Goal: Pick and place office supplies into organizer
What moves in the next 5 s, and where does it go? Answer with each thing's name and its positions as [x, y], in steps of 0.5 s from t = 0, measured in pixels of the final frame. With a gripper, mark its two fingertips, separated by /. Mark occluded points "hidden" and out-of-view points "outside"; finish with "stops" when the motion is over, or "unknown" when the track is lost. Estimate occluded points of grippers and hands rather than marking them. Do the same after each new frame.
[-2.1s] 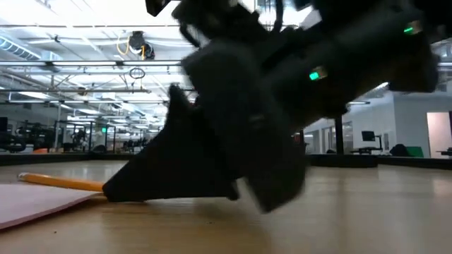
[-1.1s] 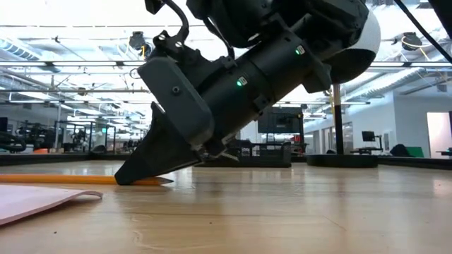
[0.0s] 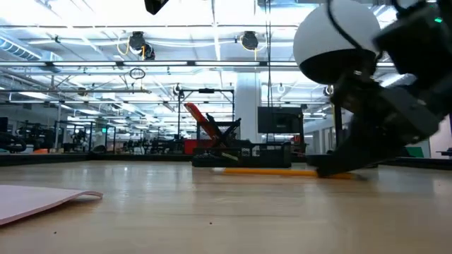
orange pencil: [290, 173] [289, 173] [288, 173] [288, 173] [288, 172] [290, 144] [292, 98] [291, 62] [283, 44] [276, 25] [271, 14]
robot's right gripper: [322, 184]/[322, 184] [315, 175]/[313, 173] [316, 195]/[315, 190] [332, 205]/[329, 200] [336, 210]/[336, 210] [329, 177]/[328, 177] [311, 122]/[310, 123] [299, 59]/[298, 60] [294, 33]/[294, 34] [273, 12]/[273, 13] [260, 6]/[260, 7]

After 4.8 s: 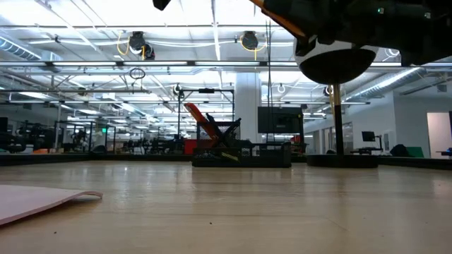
orange pencil: [271, 14] [270, 15] [268, 16] [236, 32] [221, 67] [216, 83] [211, 99] [219, 124] [220, 127] [215, 127] [210, 127]
robot's left gripper: outside outside outside [215, 6]/[216, 4] [209, 43]/[210, 42] [204, 44]/[205, 43] [204, 76]/[205, 75] [213, 103]/[214, 102] [215, 109]/[217, 109] [212, 90]/[222, 82] [210, 24]/[216, 7]
robot's right gripper: [262, 5]/[262, 6] [260, 7]/[259, 8] [260, 5]/[259, 9] outside outside outside outside outside outside outside [279, 32]/[270, 38]

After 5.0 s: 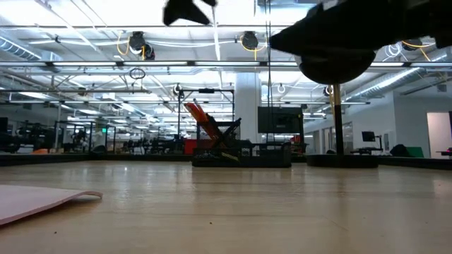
pink sticky note pad: [21, 200] [21, 200] [21, 200] [21, 200] [21, 200] [21, 200] [21, 200] [21, 200] [26, 201] [39, 202] [107, 195]
robot's left gripper: [210, 24]/[216, 7] outside outside outside [126, 24]/outside [123, 66]/[119, 30] [48, 95]/[63, 59] outside/[44, 82] outside outside [47, 211]/[49, 209]
robot's right gripper: [279, 32]/[270, 38] [221, 127]/[205, 97] [115, 141]/[101, 90] [106, 160]/[94, 113] [164, 94]/[164, 78] [287, 9]/[277, 25] [336, 30]/[326, 41] [349, 44]/[336, 54] [361, 31]/[345, 42] stops

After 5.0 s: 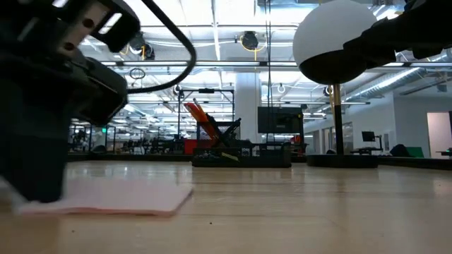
pink sticky note pad: [107, 195] [206, 169] [260, 134] [283, 103] [298, 73] [305, 59] [306, 57] [306, 56] [307, 55] [309, 46] [317, 57]
robot's left gripper: [47, 211]/[49, 209] [161, 171]/[161, 171] [235, 129]/[235, 129] [258, 106]/[258, 106] [273, 84]/[273, 84] [282, 53]/[282, 53] [282, 55]/[282, 55] [282, 55]/[282, 55] [283, 54]/[283, 54] [284, 52]/[284, 52] [248, 95]/[255, 85]
robot's right gripper: [361, 32]/[345, 43] [361, 32]/[345, 43] [360, 2]/[345, 17] [377, 23]/[362, 36] [364, 52]/[356, 63] [362, 49]/[355, 71] [349, 55]/[346, 76] [329, 49]/[326, 71] [324, 35]/[320, 56] [310, 41]/[310, 42] [324, 60]/[324, 60]

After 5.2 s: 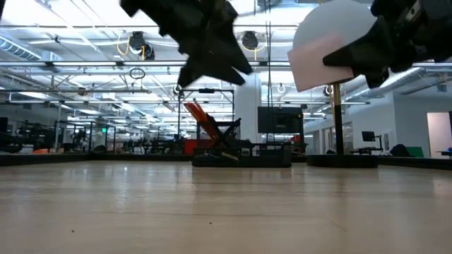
pink sticky note pad: [320, 62] [304, 58] [279, 68] [262, 91] [264, 112] [265, 134] [266, 146] [268, 156] [268, 162] stops
robot's left gripper: [243, 83]/[250, 73] [208, 47]/[206, 36] [145, 29]/[137, 17] [121, 28]/[109, 16] [109, 8]/outside [104, 5]/outside [101, 3]/outside [99, 3]/outside [116, 17]/[104, 4] [116, 35]/[104, 24] [117, 48]/[106, 39]
robot's right gripper: [324, 60]/[324, 60] [315, 55]/[315, 55] [274, 65]/[274, 65] [268, 95]/[268, 95] [271, 119]/[271, 119] [270, 133]/[270, 133] [267, 143]/[267, 141] [268, 158]/[267, 144] [251, 105]/[255, 94] [281, 35]/[274, 52] [355, 43]/[328, 63]

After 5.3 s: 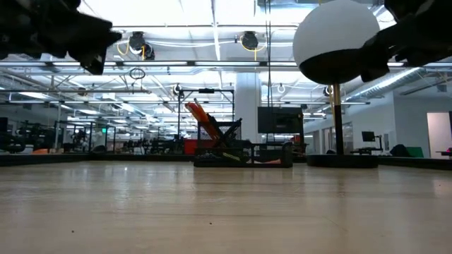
robot's left gripper: [121, 38]/[112, 29] [112, 32]/[102, 21] [106, 47]/[98, 38] [110, 75]/[103, 69] [112, 76]/[107, 70] stops
robot's right gripper: [374, 32]/[347, 53] [399, 14]/[366, 36] [398, 35]/[371, 52] [398, 54]/[370, 69] [398, 59]/[370, 72] stops

